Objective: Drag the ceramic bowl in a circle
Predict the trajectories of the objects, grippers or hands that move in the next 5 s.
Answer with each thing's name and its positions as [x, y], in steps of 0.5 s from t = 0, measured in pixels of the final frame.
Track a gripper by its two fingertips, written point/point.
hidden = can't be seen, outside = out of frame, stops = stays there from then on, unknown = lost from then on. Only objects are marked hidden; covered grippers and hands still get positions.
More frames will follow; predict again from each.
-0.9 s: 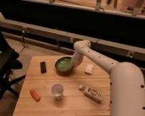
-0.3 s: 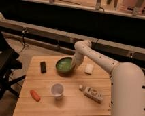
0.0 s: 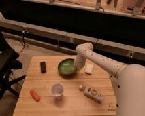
green ceramic bowl: [67, 67] [68, 70] [60, 73] [62, 72] [62, 71] [61, 70] [61, 69] [62, 68] [63, 68] [63, 68] [64, 68]
robot's right gripper: [78, 73]/[75, 71] [77, 76]/[75, 75] [71, 76]/[69, 75] [74, 75]/[71, 74] [71, 74]/[69, 73] [73, 73]/[70, 72] [73, 72]/[70, 71] [73, 72]/[71, 71] [74, 72]/[71, 70] [75, 71]/[72, 70] [75, 71]/[73, 70]

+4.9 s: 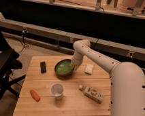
green ceramic bowl: [64, 68] [65, 68] [66, 68] [66, 67] [67, 67] [67, 67] [68, 67] [68, 67] stops
robot's right gripper: [75, 71]/[73, 70] [76, 71]/[74, 70] [77, 71]/[74, 70] [77, 71]/[75, 70] [78, 71]/[76, 69] [78, 71]/[76, 69] [79, 70]/[76, 69] [79, 70]/[77, 69] stops

